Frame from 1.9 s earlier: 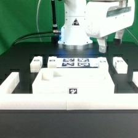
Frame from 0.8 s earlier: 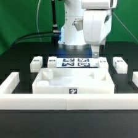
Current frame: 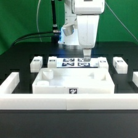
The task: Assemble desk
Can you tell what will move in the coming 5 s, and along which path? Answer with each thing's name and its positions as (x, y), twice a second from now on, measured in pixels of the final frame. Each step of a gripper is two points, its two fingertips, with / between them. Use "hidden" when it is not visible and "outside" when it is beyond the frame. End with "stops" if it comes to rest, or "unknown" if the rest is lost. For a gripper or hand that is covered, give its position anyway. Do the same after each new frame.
white square tabletop: (74, 82) (74, 82) (74, 82) (73, 81) (72, 81) (76, 82) (94, 85) (101, 86) (104, 86) stops
gripper: (87, 60)/(87, 55) (84, 70)/(84, 63) (85, 79)/(85, 71) (85, 78)/(85, 73) (85, 76)/(85, 75) (86, 76)/(86, 75) (103, 79)/(102, 78) (110, 80)/(110, 79) (110, 82)/(108, 76) (110, 69)/(110, 64) (115, 63)/(119, 60)

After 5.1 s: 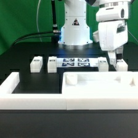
gripper: (115, 63)/(119, 60) (111, 62)/(126, 58) (115, 62)/(133, 59) (118, 57)/(137, 55) (115, 55)/(134, 55) (111, 55)/(130, 55) (112, 55)/(132, 55) (117, 58)/(137, 59) (115, 59)/(134, 59) (114, 64)/(133, 64) (113, 67)/(132, 67)

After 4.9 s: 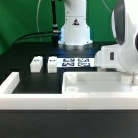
white table leg: hidden hidden hidden hidden (123, 52) (126, 50) (130, 47) (133, 49) (134, 54) (137, 58) (137, 63)
gripper: (113, 67)/(132, 67) (115, 67)/(130, 67) (117, 67)/(126, 67) (118, 53)/(127, 52) (118, 55)/(128, 54) (124, 48)/(135, 46) (127, 40)/outside (131, 37)/outside (127, 42)/outside (135, 46)/outside outside

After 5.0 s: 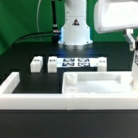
white table leg: (137, 63) (137, 66) (137, 67) stops
gripper: outside (137, 54)/outside (137, 55)/outside (137, 54)/outside (136, 54)/outside (132, 54)/outside (132, 41)/outside (130, 43)/outside (122, 52)/outside (124, 51)/outside (126, 50)/outside

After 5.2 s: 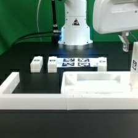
gripper: (131, 50)/outside (134, 50)/outside (133, 50)/outside outside outside (130, 49)/outside (127, 52)/outside (129, 54)/outside (137, 53)/outside (134, 53)/outside (132, 53)/outside

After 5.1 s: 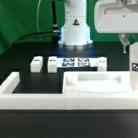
gripper: (132, 53)/outside (133, 52)/outside (136, 51)/outside (131, 52)/outside (126, 53)/outside (125, 56)/outside (129, 56)/outside (132, 56)/outside (133, 55)/outside (135, 55)/outside outside

